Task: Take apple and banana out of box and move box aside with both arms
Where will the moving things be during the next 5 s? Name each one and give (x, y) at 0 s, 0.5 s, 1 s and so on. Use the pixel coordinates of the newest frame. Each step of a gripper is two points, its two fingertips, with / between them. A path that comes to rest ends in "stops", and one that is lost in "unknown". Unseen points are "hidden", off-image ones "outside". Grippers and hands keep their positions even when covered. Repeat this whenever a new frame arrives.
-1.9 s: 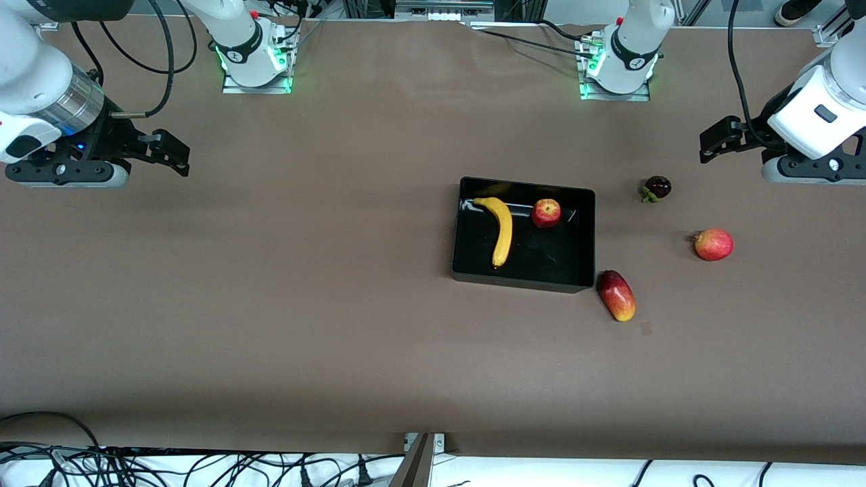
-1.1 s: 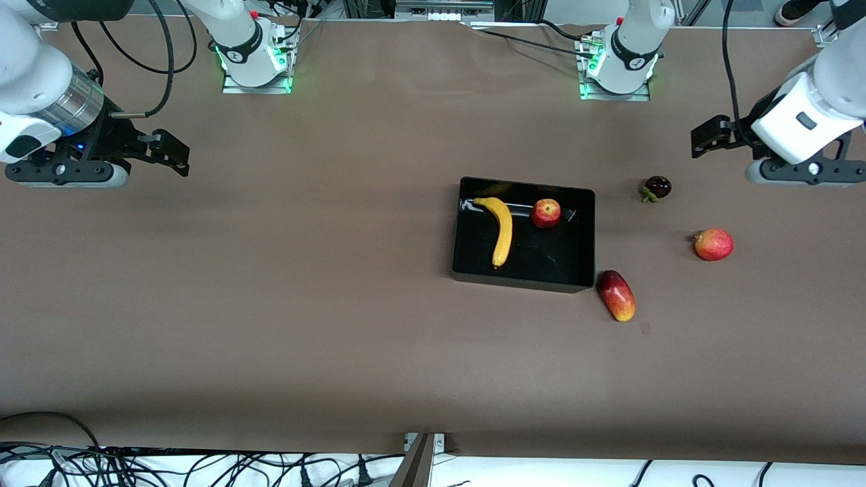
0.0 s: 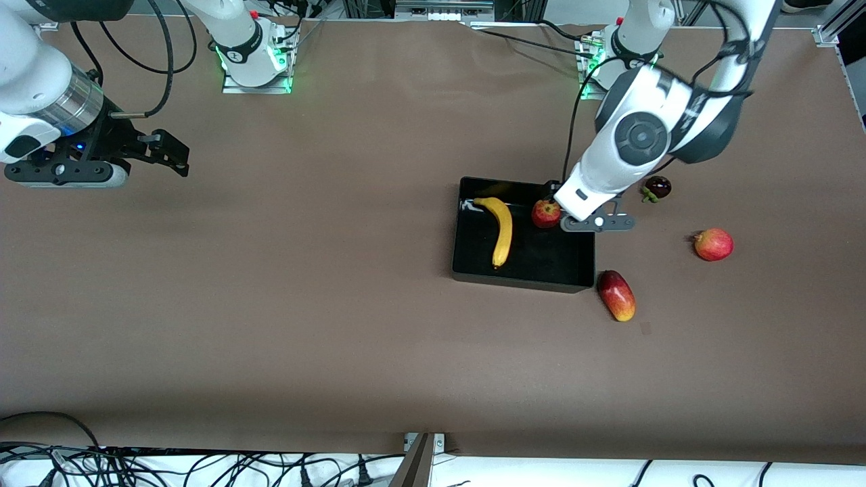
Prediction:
small red apple: (545, 212) (545, 212) hidden hidden hidden hidden hidden hidden hidden hidden (616, 206)
robot's left gripper: (552, 199)/(593, 199) (532, 213)/(569, 216) (529, 214)/(562, 217) (538, 214)/(562, 216) (575, 194)/(605, 196) (624, 189)/(652, 199) (614, 195)/(638, 206) (606, 199)/(629, 210) (603, 202)/(625, 213) (603, 203)/(626, 214) (616, 195)/(652, 210)

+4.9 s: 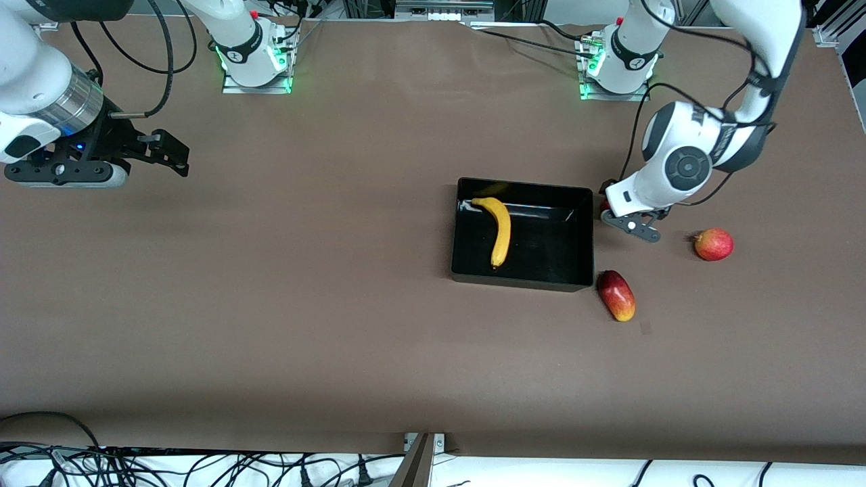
yellow banana: (501, 227) (501, 227) (501, 227) (499, 227) (493, 229) (493, 227) (530, 216) (618, 225) (688, 256) (673, 262) (670, 264)
robot's left gripper: (609, 198)/(643, 212) (593, 193)/(633, 204) (510, 225)/(548, 226) (479, 237)/(513, 235) (476, 238)/(504, 236) (489, 235)/(501, 234) (511, 222)/(526, 221) (629, 232)/(645, 234) (681, 267)/(695, 271) (665, 271)/(678, 275) (663, 269)/(696, 281)

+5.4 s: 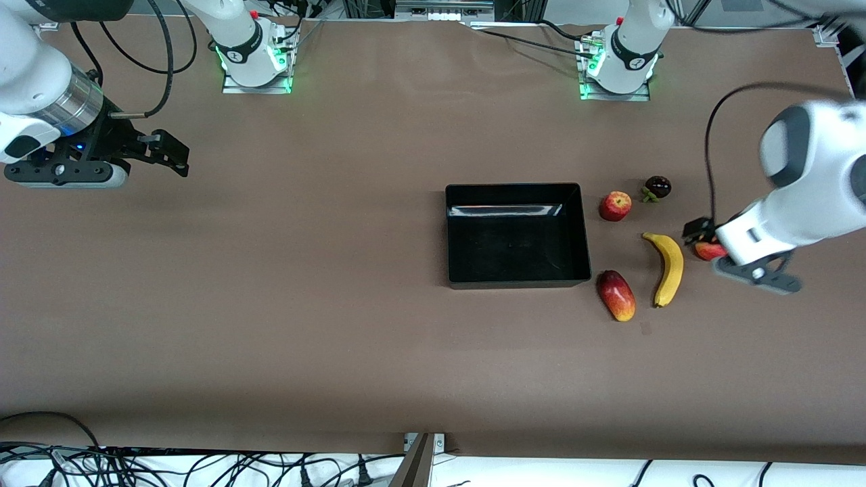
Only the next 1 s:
robot's left gripper: (690, 241)/(735, 254) (714, 197)/(768, 204) (744, 178)/(803, 182)

